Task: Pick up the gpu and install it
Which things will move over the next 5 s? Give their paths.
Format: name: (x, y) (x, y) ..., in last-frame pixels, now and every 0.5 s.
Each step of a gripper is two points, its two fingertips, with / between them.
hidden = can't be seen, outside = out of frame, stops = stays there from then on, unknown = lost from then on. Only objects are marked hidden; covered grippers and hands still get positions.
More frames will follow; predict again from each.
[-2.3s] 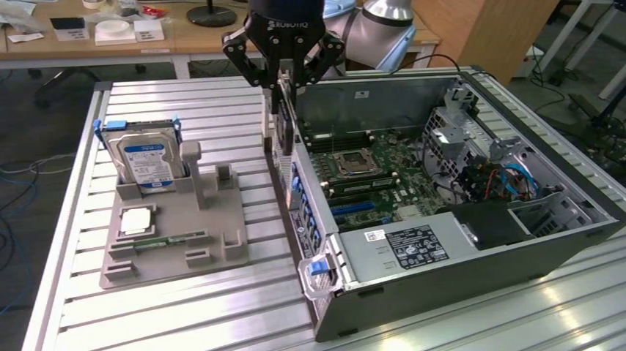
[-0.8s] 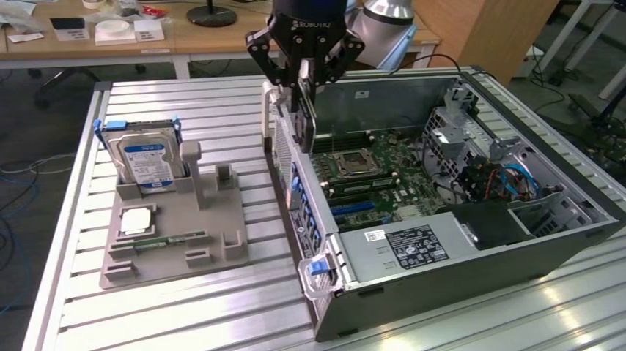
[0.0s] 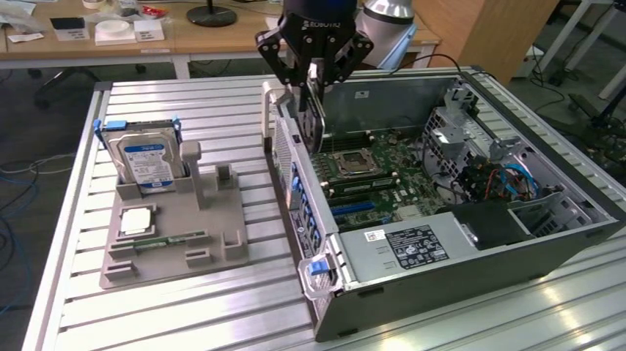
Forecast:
graphics card: (313, 112) (317, 112) (320, 111) (324, 111) (328, 110) (330, 110) (332, 109) (333, 109) stops
black two-finger gripper: (302, 110)/(318, 109) (306, 110)/(322, 109) (310, 110)/(325, 109) (313, 109)/(329, 108) (317, 109)/(333, 108) (319, 109)/(335, 108) (321, 108)/(337, 107) (323, 108)/(338, 107) stops

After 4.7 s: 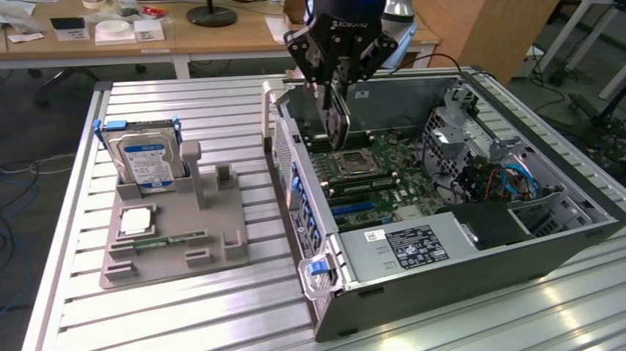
graphics card: (336, 109) (338, 109) (338, 108) (339, 108) (340, 108) (343, 108) (345, 107) (348, 107) (351, 106) (354, 106) (357, 106)
black two-finger gripper: (326, 108)/(341, 107) (327, 108)/(342, 107) (328, 108)/(343, 107) (329, 108)/(344, 107) (330, 108)/(345, 107) (333, 108)/(347, 107) (335, 107)/(350, 106) (338, 107)/(353, 106) (341, 107)/(355, 106) (344, 107)/(359, 106) (347, 107)/(362, 106)

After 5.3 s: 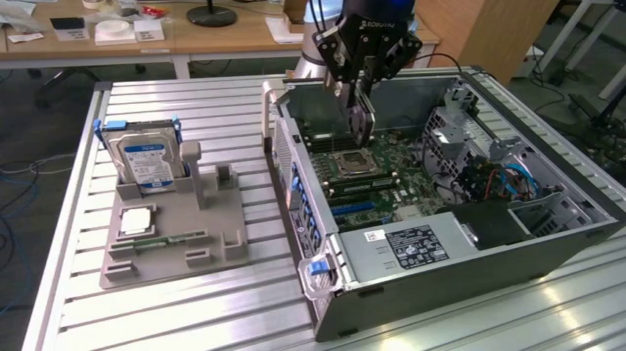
graphics card: (359, 105) (362, 105) (365, 105) (367, 105) (369, 104) (370, 104) (371, 104) (373, 104) stops
black two-finger gripper: (349, 106)/(364, 105) (353, 106)/(368, 105) (356, 106)/(371, 105) (358, 105)/(373, 104) (360, 105)/(375, 104) (361, 105)/(376, 104) (362, 105)/(377, 104) (364, 105)/(379, 104) (366, 105)/(380, 104) stops

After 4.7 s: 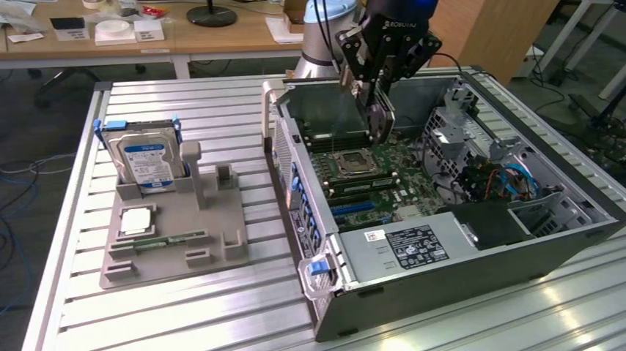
graphics card: (377, 103) (378, 103) (380, 103) (382, 102) (383, 102) (385, 102) (388, 102) (392, 101) (395, 101) (398, 100) (402, 100)
black two-finger gripper: (369, 104)/(382, 103) (370, 104)/(384, 103) (372, 104)/(386, 103) (374, 104)/(388, 103) (375, 104)/(389, 103) (378, 103)/(391, 102) (381, 103)/(395, 102) (384, 103)/(398, 102) (388, 103)/(401, 102) (391, 102)/(405, 101) (396, 102)/(410, 101)

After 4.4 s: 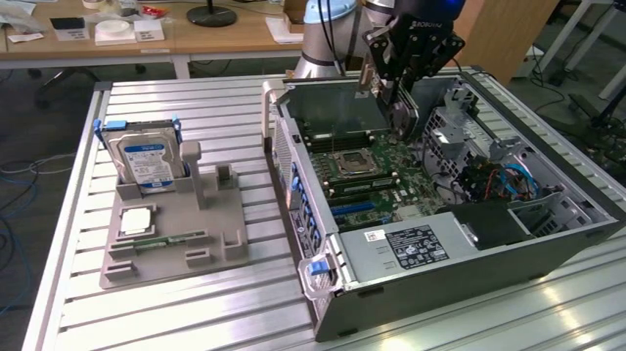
graphics card: (397, 100) (401, 100) (406, 99) (410, 98) (415, 97) (422, 97) (428, 96) (436, 94) (445, 93) (451, 92) (453, 92)
black two-finger gripper: (390, 102)/(404, 101) (395, 102)/(409, 101) (401, 101)/(414, 100) (406, 101)/(419, 100) (411, 100)/(424, 99) (418, 100)/(431, 99) (425, 100)/(438, 99) (434, 99)/(447, 98) (444, 98)/(456, 97) (450, 97)/(461, 96) (453, 97)/(464, 96)

